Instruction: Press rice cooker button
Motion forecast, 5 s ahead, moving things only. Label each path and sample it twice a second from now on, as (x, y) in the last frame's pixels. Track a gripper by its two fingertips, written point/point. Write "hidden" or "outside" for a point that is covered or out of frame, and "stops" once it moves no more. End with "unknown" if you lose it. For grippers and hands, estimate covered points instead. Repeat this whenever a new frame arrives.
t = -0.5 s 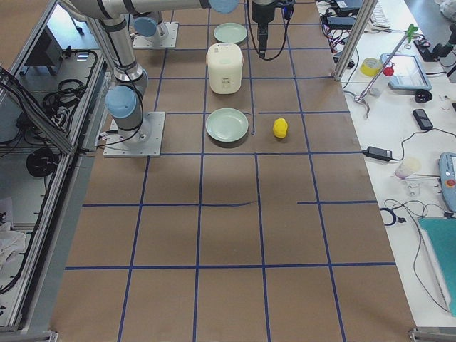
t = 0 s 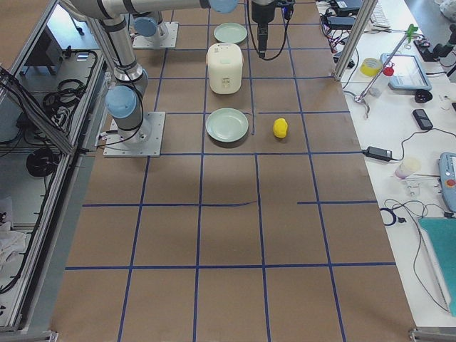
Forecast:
black robot gripper: (262, 58)/(262, 56) (262, 58)/(262, 56) (261, 58)/(261, 56) (261, 58)/(261, 56) (260, 58)/(260, 56) (248, 57)/(248, 56) (236, 58)/(236, 56) (230, 60)/(230, 59) (225, 63)/(225, 61) (228, 61)/(228, 60) (232, 60)/(232, 59)

